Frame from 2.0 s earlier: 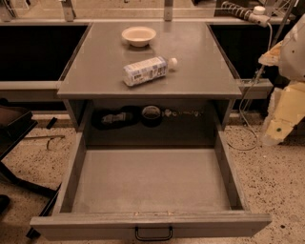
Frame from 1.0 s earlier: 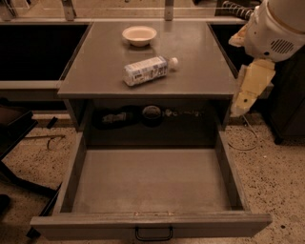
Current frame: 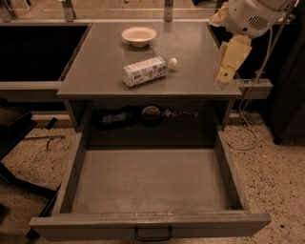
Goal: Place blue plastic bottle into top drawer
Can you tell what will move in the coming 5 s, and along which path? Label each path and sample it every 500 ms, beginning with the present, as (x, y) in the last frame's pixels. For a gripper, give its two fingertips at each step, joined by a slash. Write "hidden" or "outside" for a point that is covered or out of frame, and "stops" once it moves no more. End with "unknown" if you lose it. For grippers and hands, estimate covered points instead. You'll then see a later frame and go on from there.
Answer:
plastic bottle with blue label: (149, 71) (149, 71) (149, 71) (149, 71) (149, 71) (149, 71) (149, 71) (149, 71) (148, 70) (148, 69) (151, 64)
robot gripper: (219, 86)/(210, 22) (198, 88)/(188, 28) (170, 93)/(156, 39) (157, 94)/(141, 43) (153, 92)/(137, 43) (148, 90)/(131, 44) (144, 89)/(128, 45) (148, 87)/(133, 44) (146, 83)/(135, 50) (142, 78)/(136, 58) (143, 73)/(138, 53)

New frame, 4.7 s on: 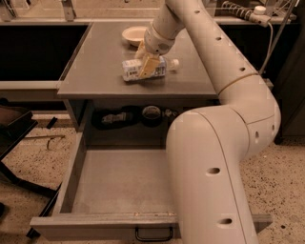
plastic bottle with blue label: (148, 68) (153, 62) (162, 43) (158, 35) (152, 61) (143, 103) (141, 120) (141, 131) (138, 151) (140, 152) (146, 153)
robot gripper: (141, 77)/(136, 58) (145, 71)/(140, 51) (154, 53)/(153, 26) (147, 49)/(147, 14) (138, 75)/(139, 41) (129, 116)/(129, 86) (127, 133)/(128, 104) (127, 143)/(129, 116) (126, 162)/(128, 138) (128, 162)/(130, 139) (134, 164)/(136, 141)

